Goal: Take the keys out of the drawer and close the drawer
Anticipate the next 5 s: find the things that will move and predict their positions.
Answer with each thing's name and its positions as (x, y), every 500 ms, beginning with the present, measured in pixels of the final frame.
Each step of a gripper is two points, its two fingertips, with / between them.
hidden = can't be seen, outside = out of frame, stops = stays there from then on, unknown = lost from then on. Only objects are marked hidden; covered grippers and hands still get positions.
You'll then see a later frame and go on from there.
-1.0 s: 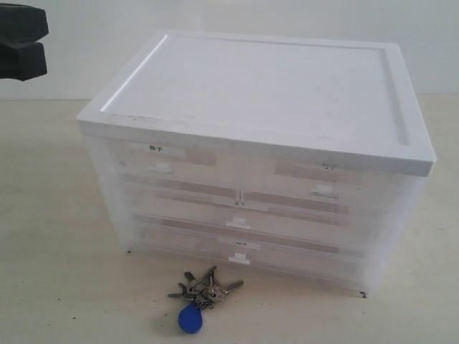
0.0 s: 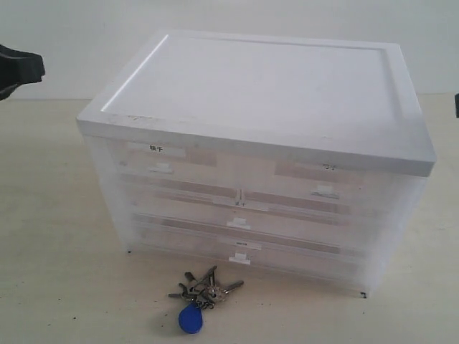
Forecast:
translucent white plastic drawer cabinet: (257, 156) (251, 154) (240, 148) (239, 145) (223, 142) stops
left gripper: (41, 70)/(43, 64) (74, 104)/(70, 93) (84, 156)/(71, 145) (63, 193)/(80, 177) (47, 199)/(65, 175) outside outside outside outside outside outside
right gripper: (455, 105)/(458, 110) (399, 104)/(420, 113) (362, 92)/(393, 102) (360, 83)/(389, 92) (348, 70)/(376, 77) outside outside outside outside outside outside

